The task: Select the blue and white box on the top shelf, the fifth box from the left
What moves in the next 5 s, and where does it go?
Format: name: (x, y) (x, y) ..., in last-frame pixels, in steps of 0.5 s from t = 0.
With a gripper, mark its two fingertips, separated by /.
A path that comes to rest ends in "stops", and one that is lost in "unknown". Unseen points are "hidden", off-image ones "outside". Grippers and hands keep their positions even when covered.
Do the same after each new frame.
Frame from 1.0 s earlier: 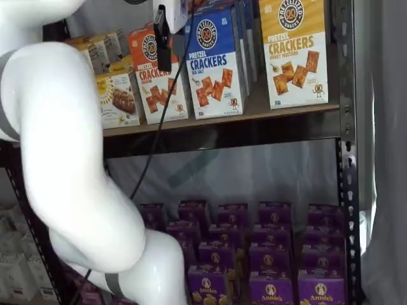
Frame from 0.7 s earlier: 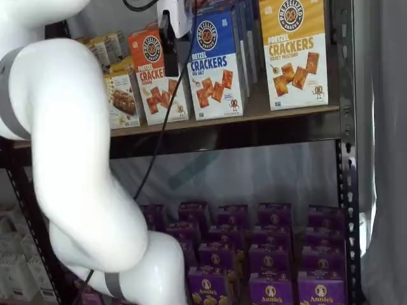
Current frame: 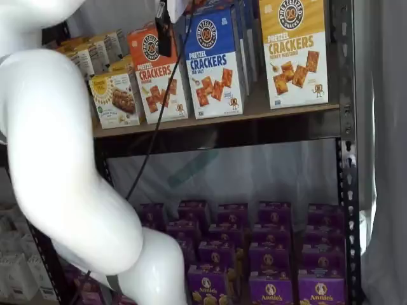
robot gripper: (165, 55)/(172, 49) (169, 34)/(176, 30) (183, 30)/(189, 27) (190, 30)/(197, 28) (195, 32)/(202, 30) (199, 35)/(205, 33) (201, 39)/(206, 36) stops

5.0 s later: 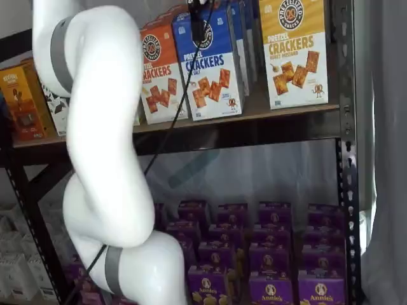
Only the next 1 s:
blue and white pretzel crackers box: (210, 63) (205, 64) (206, 79)
robot gripper: (198, 41)/(204, 37) (193, 41)/(199, 37) (192, 55)/(198, 50)

